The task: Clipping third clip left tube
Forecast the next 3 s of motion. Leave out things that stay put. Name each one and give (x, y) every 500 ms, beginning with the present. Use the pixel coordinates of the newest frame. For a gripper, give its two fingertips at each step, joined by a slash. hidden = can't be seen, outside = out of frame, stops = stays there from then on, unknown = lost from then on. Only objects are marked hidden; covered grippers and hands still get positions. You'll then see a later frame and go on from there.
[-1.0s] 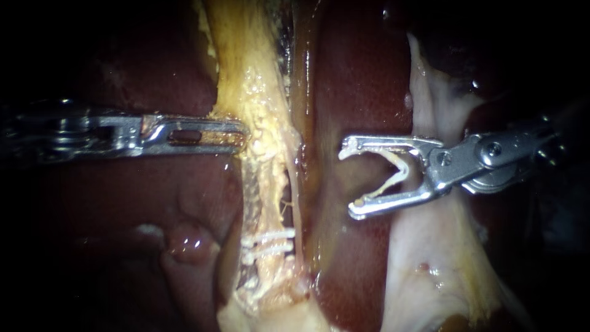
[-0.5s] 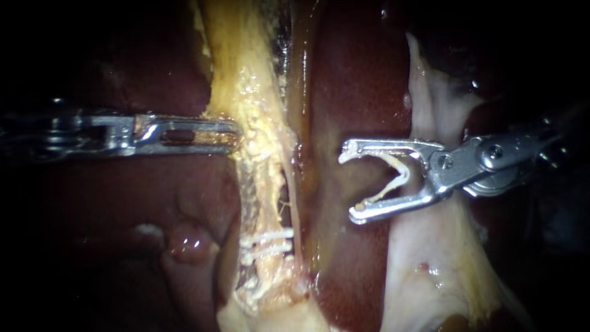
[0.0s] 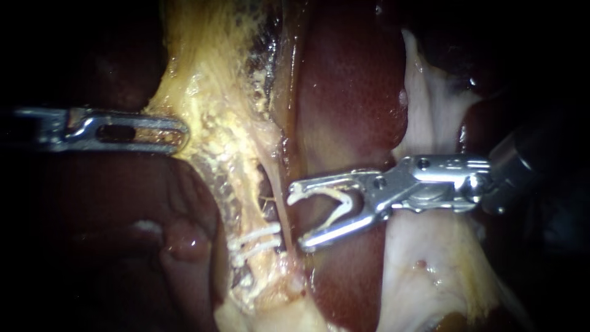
white surgical clip: (325, 210) (289, 202) (272, 209) (258, 217) (246, 227) (237, 209) (235, 199)
right gripper: (290, 189)/(301, 246) (257, 184)/(270, 235) (241, 196)/(252, 242) (228, 207)/(240, 252) (216, 218)/(230, 261) (206, 202)/(219, 236) (204, 195)/(213, 219)

